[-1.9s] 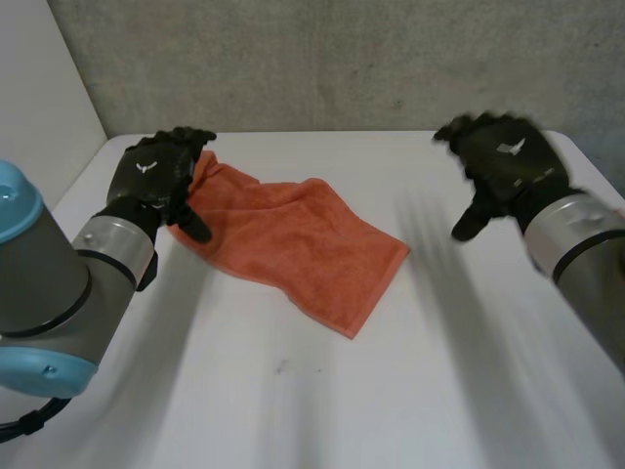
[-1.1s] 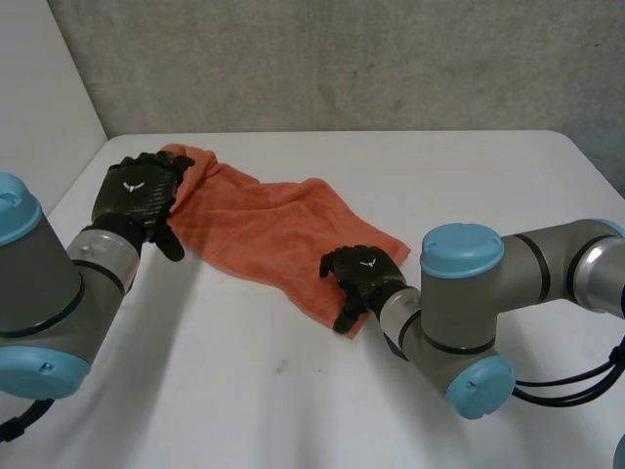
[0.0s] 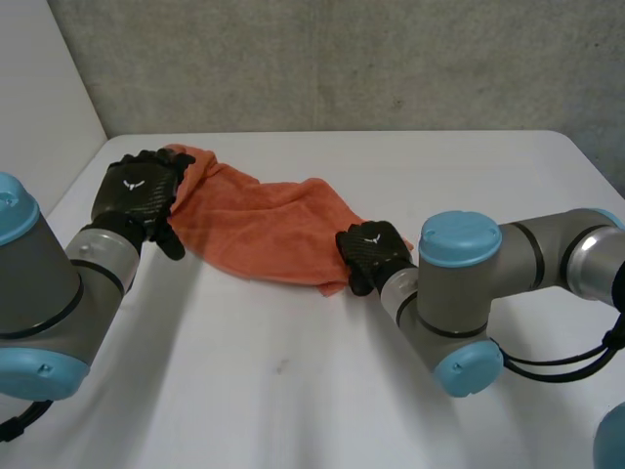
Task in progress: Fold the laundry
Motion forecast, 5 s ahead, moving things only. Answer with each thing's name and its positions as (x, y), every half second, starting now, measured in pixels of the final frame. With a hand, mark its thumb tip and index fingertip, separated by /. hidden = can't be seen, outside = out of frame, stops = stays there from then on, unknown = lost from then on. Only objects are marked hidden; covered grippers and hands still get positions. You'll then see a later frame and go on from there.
orange towel: (282, 228) (311, 222) (339, 216) (327, 237) (289, 279) (294, 148) (297, 156) (289, 228) (305, 233) (318, 270) (315, 207)
left hand: (180, 255)/(193, 159) (208, 267)/(216, 176) (236, 279)/(239, 192) (210, 269)/(216, 211) (162, 270)/(173, 235) outside (151, 248)/(162, 221) (155, 273)/(163, 238) (117, 288)/(128, 258) (67, 308)/(86, 279) (83, 175)/(100, 143)
right hand: (357, 290)/(345, 264) (360, 185)/(361, 155) (363, 80)/(378, 47) (393, 129)/(401, 99) (437, 254)/(428, 231) outside (472, 232)/(457, 199) (503, 207)/(496, 182) (534, 224)/(528, 203) (572, 324)/(551, 301) (569, 175)/(547, 149)

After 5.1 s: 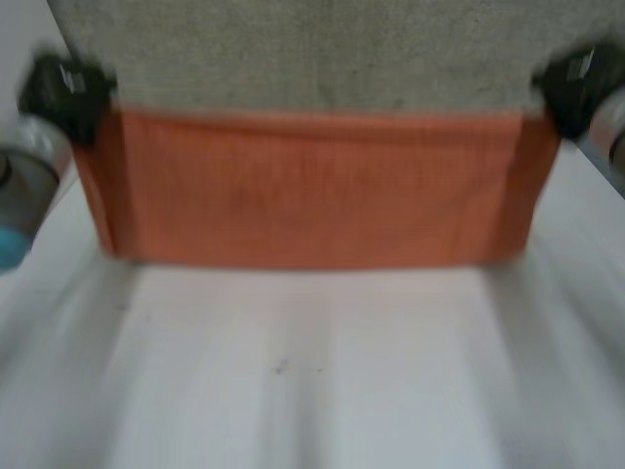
orange towel: (313, 189) (311, 107) (321, 239) (324, 282) (325, 277) (325, 272) (325, 272) (333, 273) (373, 279) (399, 286) (367, 291)
left hand: (90, 141)/(106, 108) (84, 139)/(96, 106) (83, 283)/(103, 250) (109, 286)/(133, 254) (144, 257)/(166, 216) (153, 250)/(184, 182) (148, 241)/(180, 154) (161, 267)/(180, 174) (162, 272)/(182, 179) (177, 281)/(199, 188) (244, 303)/(279, 212)
right hand: (566, 132)/(545, 106) (542, 134)/(528, 104) (560, 295)/(534, 270) (560, 293)/(541, 271) (527, 256)/(507, 217) (516, 224)/(498, 154) (525, 228)/(513, 150) (520, 297)/(502, 248) (502, 242)/(481, 200) (485, 215)/(460, 173) (469, 297)/(443, 230)

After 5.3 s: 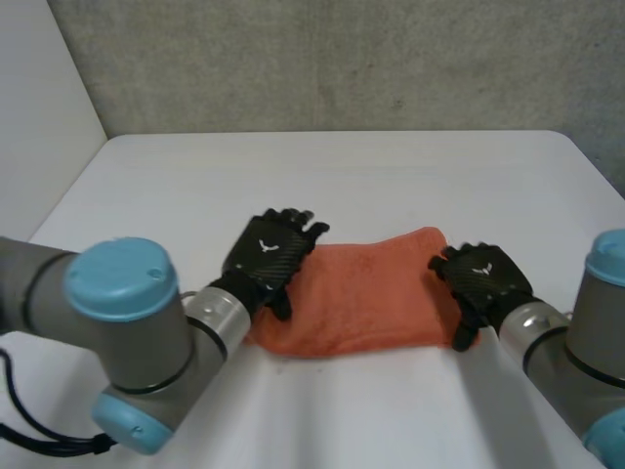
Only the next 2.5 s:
orange towel: (348, 295) (348, 295) (348, 295) (348, 295) (347, 293) (316, 297)
left hand: (284, 316)/(326, 227) (215, 301)/(244, 207) (178, 294)/(200, 196) (191, 297)/(214, 200) (196, 299)/(219, 201) (191, 288)/(213, 188)
right hand: (459, 346)/(433, 264) (339, 349)/(304, 285) (310, 348)/(275, 294) (419, 340)/(394, 285) (456, 312)/(438, 269) (340, 338)/(305, 287)

